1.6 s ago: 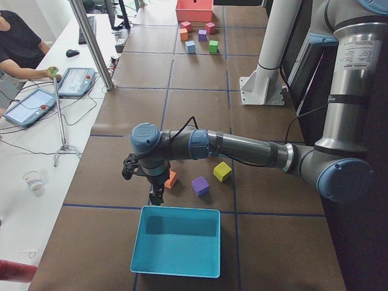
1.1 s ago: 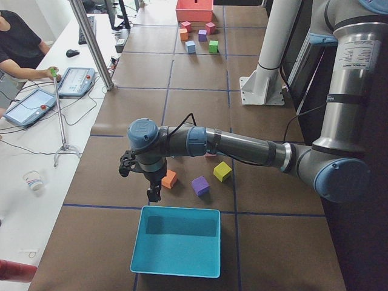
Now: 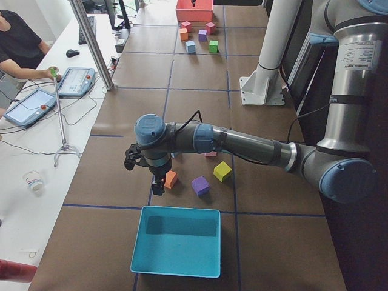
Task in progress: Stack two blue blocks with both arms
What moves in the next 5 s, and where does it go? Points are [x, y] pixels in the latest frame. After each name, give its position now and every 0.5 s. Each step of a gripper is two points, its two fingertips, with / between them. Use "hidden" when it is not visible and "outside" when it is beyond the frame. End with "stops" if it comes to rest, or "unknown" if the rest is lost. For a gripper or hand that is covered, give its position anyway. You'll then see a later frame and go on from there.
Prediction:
light blue block: [190, 47] [190, 47] [190, 47] [190, 47] [190, 47] [190, 47] [189, 49] [187, 52] [186, 59] [187, 71] [188, 83]
robot's left gripper: [163, 192]/[168, 171] [164, 189]/[170, 168] [164, 187]/[170, 165] [164, 186]/[170, 165] [164, 186]/[169, 164] [163, 185]/[169, 164] [163, 184]/[169, 163] [163, 181]/[169, 159] [162, 181]/[169, 160] stops
robot's right gripper: [194, 8]/[193, 4] [188, 21]/[188, 18] [186, 37]/[184, 32] [190, 45]/[187, 39] [192, 49]/[189, 43] [193, 51]/[190, 45] [192, 49]/[190, 45] [187, 55]/[186, 52] [186, 75]/[187, 70] [188, 85]/[189, 80] [189, 89]/[190, 84]

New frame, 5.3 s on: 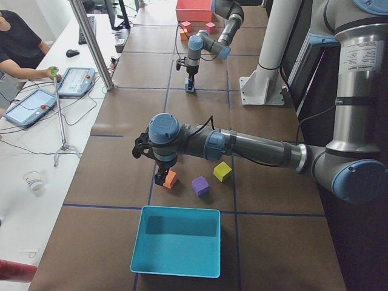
robot's left gripper: [163, 181]/[172, 161] [167, 182]/[175, 162] [174, 169]/[178, 151] [179, 152]/[175, 137] [174, 148]/[168, 135] [174, 147]/[167, 135] [174, 147]/[167, 135] [174, 150]/[167, 139] stops
robot's right gripper: [190, 90]/[191, 85] [190, 90]/[190, 83] [188, 65]/[189, 59] [191, 52]/[192, 46] [191, 52]/[193, 46] [192, 52]/[194, 47] [193, 54]/[194, 48] [193, 54]/[195, 49] [194, 55]/[196, 49] stops

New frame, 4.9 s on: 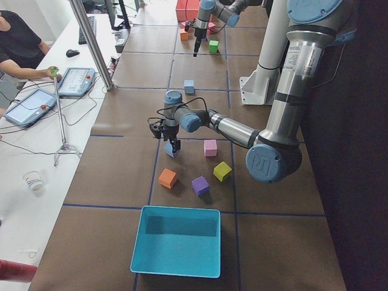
light blue block: [173, 149] [173, 149] [173, 149] [174, 144] [177, 124] [181, 105] [187, 86] [189, 78] stops
robot's left gripper: [174, 153]/[167, 142] [174, 153]/[166, 142] [177, 155]/[169, 145] [180, 154]/[172, 144] [179, 150]/[174, 143] [181, 115]/[178, 108] [192, 88]/[192, 82] [191, 82]/[192, 77] [191, 83]/[192, 78] stops
robot's right gripper: [195, 57]/[197, 51] [197, 59]/[198, 53] [197, 59]/[199, 53] [198, 60]/[200, 54] [199, 61]/[200, 54] [200, 55]/[202, 49] [200, 53]/[201, 47] stops

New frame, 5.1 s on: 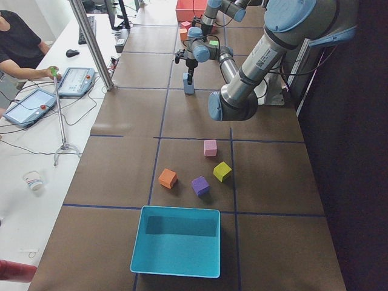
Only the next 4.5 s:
robot's left gripper: [190, 85]/[191, 80] [189, 84]/[191, 76] [186, 74]/[188, 65] [179, 89]/[183, 79] [164, 131]/[173, 119] [148, 182]/[162, 165] [155, 206]/[166, 185] [160, 210]/[171, 189] [164, 211]/[174, 190] [167, 214]/[177, 192]
robot's right gripper: [200, 51]/[202, 45] [200, 51]/[202, 45] [200, 51]/[202, 45] [198, 45]/[199, 39] [195, 21]/[195, 15] [199, 6]/[197, 2] [201, 4]/outside stops

